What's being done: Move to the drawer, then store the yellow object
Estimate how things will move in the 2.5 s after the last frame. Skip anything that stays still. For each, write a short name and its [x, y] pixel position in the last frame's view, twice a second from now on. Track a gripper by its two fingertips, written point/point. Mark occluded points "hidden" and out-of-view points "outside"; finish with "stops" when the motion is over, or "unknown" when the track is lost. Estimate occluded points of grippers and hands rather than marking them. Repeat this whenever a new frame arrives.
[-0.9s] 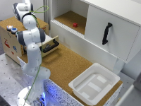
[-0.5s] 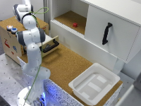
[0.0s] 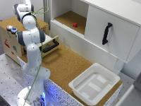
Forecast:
gripper: [31, 27]/[29, 26] [34, 25]/[32, 24] [38, 28]/[36, 27] [45, 35]/[43, 34] [44, 36]/[42, 34] [44, 38]/[42, 36]

